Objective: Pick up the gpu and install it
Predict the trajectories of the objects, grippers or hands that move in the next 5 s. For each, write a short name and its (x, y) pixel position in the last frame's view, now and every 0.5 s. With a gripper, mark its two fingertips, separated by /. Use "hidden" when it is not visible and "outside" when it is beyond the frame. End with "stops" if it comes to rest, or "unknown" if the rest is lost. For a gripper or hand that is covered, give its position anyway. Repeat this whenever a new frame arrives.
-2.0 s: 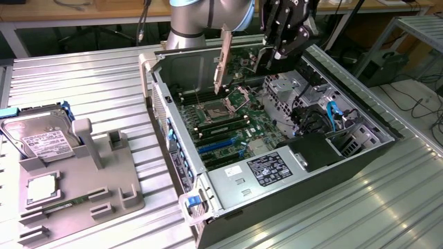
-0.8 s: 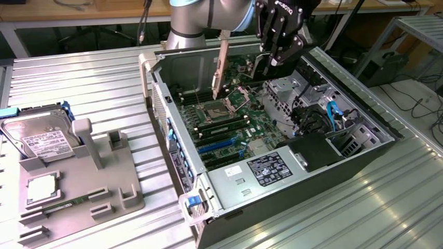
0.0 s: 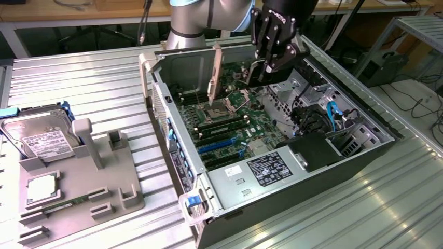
graphics card: (251, 73) (250, 77) (249, 81) (246, 85) (244, 88) (242, 91) (239, 94) (236, 98) (234, 103) (232, 106) (230, 110)
gripper: (259, 73)/(264, 79) (258, 77)/(263, 83) (258, 80)/(262, 86) (255, 83)/(259, 89) (251, 85)/(256, 91) (249, 88)/(253, 94) (245, 92)/(249, 98) (242, 96)/(246, 102) (240, 100)/(244, 106) (238, 104)/(242, 110) (237, 107)/(240, 113)

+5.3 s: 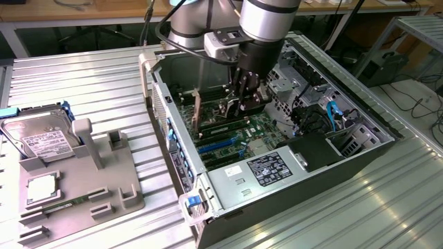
graphics card: (229, 111) (229, 113) (228, 115) (227, 117) (226, 120) (224, 123) (222, 126) (221, 129) (219, 131) stops
gripper: (236, 108)/(240, 114) (235, 109)/(239, 115) (234, 113)/(238, 119) (234, 114)/(237, 120) (233, 117)/(236, 123) (231, 120)/(235, 126) (230, 124)/(234, 130) (228, 127)/(232, 133) (227, 129)/(231, 135) stops

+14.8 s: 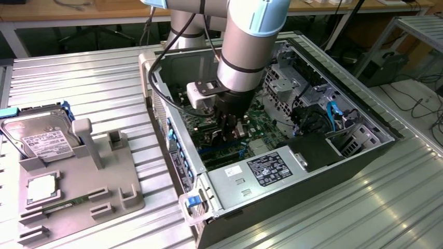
gripper: (219, 137)/(222, 143) (219, 137)/(222, 143) (219, 138)/(222, 144) (219, 139)/(222, 145) (218, 140)/(221, 145) (218, 139)/(221, 146) (218, 138)/(222, 146) (220, 131)/(224, 140) (221, 125)/(226, 133) (222, 121)/(227, 130) (223, 123)/(226, 129)

